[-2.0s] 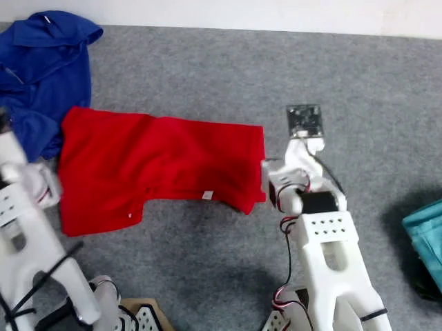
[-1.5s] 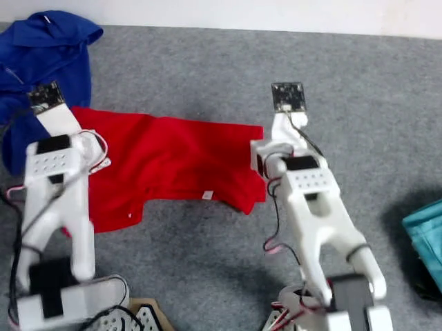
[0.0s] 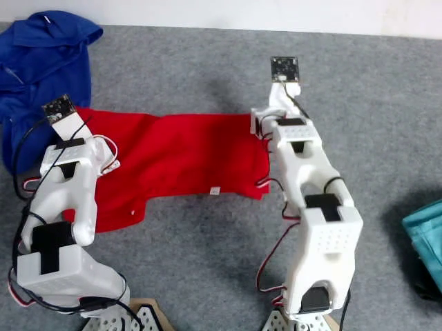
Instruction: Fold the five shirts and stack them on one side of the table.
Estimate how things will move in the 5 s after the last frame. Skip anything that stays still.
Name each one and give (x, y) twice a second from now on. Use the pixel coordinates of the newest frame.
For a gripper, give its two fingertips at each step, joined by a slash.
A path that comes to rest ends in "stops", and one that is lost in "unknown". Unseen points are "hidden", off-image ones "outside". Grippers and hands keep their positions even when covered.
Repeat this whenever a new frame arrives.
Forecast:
red shirt: (157, 161) (159, 159) (160, 159) (160, 159) (160, 159) (160, 159) (160, 158) (160, 157) (162, 154) (165, 152) (166, 150)
left gripper: (95, 168)/(102, 164) (95, 168)/(102, 164) (89, 180)/(95, 176) (73, 210)/(81, 205) (66, 229)/(83, 219) (70, 231)/(80, 225) (73, 223)/(80, 219) (74, 214)/(81, 211) (84, 190)/(90, 186) (87, 164)/(93, 161) (90, 145)/(96, 141)
right gripper: (269, 126)/(263, 126) (274, 121)/(267, 121) (281, 117)/(267, 116) (278, 143)/(257, 144) (276, 160)/(254, 162) (276, 163)/(254, 165) (276, 163)/(254, 165) (276, 163)/(254, 165) (276, 163)/(254, 165) (276, 165)/(254, 168) (274, 166)/(252, 168)

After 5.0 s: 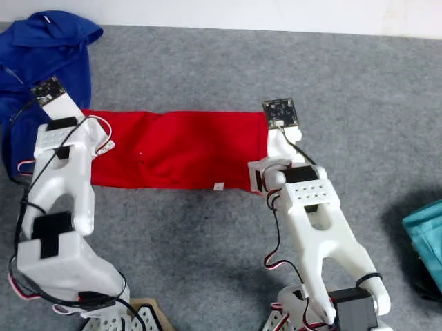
red shirt: (166, 150) (166, 150) (166, 150) (166, 150) (169, 149) (183, 149) (197, 148) (239, 148) (260, 148) (241, 148) (226, 148)
left gripper: (90, 145)/(96, 141) (86, 143)/(104, 132) (77, 145)/(93, 135) (68, 148)/(83, 138) (60, 153)/(73, 143) (53, 165)/(64, 157) (47, 177)/(55, 170) (44, 181)/(51, 176) (46, 184)/(53, 178) (53, 192)/(60, 186) (56, 196)/(63, 190)
right gripper: (274, 166)/(252, 168) (269, 170)/(247, 173) (269, 161)/(247, 163) (269, 152)/(248, 154) (272, 145)/(252, 146) (285, 144)/(271, 144) (299, 143)/(290, 143) (340, 144)/(334, 143) (354, 133)/(348, 131) (286, 116)/(280, 117) (219, 122)/(213, 124)

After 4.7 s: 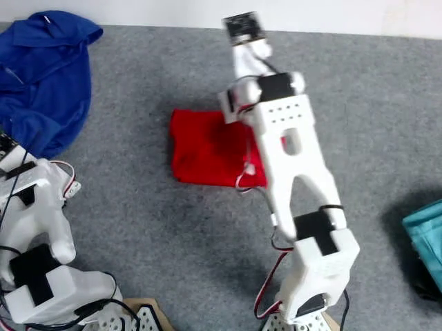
left gripper: (56, 196)/(63, 190) (56, 196)/(63, 190) (56, 196)/(63, 191) (57, 197)/(64, 191) (57, 197)/(64, 191) (57, 197)/(64, 191) (57, 197)/(64, 191) (57, 197)/(64, 191) (57, 196)/(64, 191) (64, 191)/(71, 186) (96, 171)/(103, 166)
right gripper: (246, 111)/(240, 112) (202, 129)/(195, 133) (199, 123)/(179, 130) (242, 117)/(225, 121) (212, 158)/(202, 163) (206, 175)/(193, 182) (211, 147)/(190, 157) (209, 126)/(192, 133) (203, 112)/(188, 119) (235, 113)/(215, 119) (261, 143)/(240, 145)

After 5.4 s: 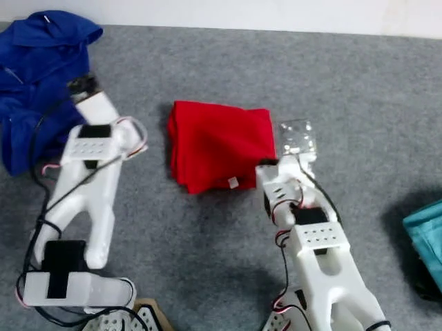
red shirt: (221, 147) (221, 148) (220, 149) (219, 150) (219, 150) (218, 152) (221, 154) (236, 157) (249, 159) (250, 159) (277, 159)
left gripper: (121, 154)/(129, 150) (138, 158)/(146, 155) (155, 162)/(163, 160) (159, 163)/(166, 161) (157, 162)/(164, 160) (149, 162)/(156, 159) stops
right gripper: (282, 168)/(260, 165) (281, 168)/(259, 166) (281, 168)/(258, 167) (280, 151)/(258, 149) (269, 146)/(247, 146) (258, 150)/(247, 150) (267, 153)/(256, 152) (284, 154)/(268, 153) (297, 156)/(278, 153) (292, 157)/(282, 155) (320, 156)/(314, 154)

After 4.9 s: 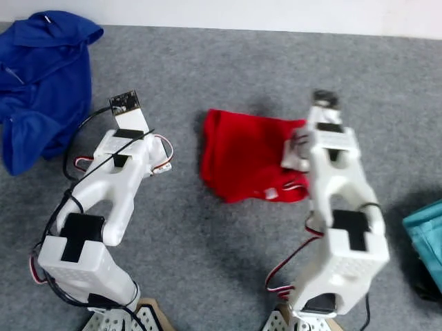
red shirt: (256, 158) (363, 163) (427, 190) (437, 216) (441, 243) (439, 248) stops
left gripper: (148, 162)/(155, 159) (149, 160)/(156, 157) (149, 160)/(156, 157) (149, 160)/(156, 157) (149, 160)/(156, 157) (149, 160)/(156, 157) (149, 159)/(156, 157) (81, 145)/(91, 139) (11, 130)/(25, 121) (1, 125)/(12, 115) (8, 123)/(15, 118)
right gripper: (299, 156)/(293, 154) (405, 159)/(399, 155) outside outside outside outside outside outside (361, 200)/(333, 193) (347, 196)/(319, 192) (346, 195)/(318, 191)

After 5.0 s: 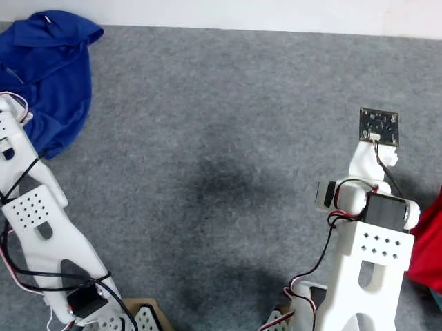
blue shirt: (41, 87) (44, 85) (58, 88) (71, 91) (81, 93) (81, 93) (81, 93) (81, 93) (80, 93) (76, 92) (55, 91)
left gripper: (9, 123)/(15, 118) (42, 119)/(49, 115) (108, 117)/(121, 115) (174, 114)/(194, 115) (160, 95)/(188, 89) (118, 103)/(154, 93) (171, 150)/(201, 155) (174, 148)/(202, 150) (177, 151)/(183, 152) (148, 149)/(155, 149) (70, 165)/(77, 163)
right gripper: (346, 195)/(318, 191) (346, 195)/(318, 191) (341, 195)/(313, 190) (336, 195)/(309, 189) (324, 196)/(296, 193) (310, 197)/(282, 197) (309, 198)/(281, 198) (309, 198)/(281, 198) (308, 200)/(280, 200) (307, 200)/(279, 200) (296, 188)/(269, 188)

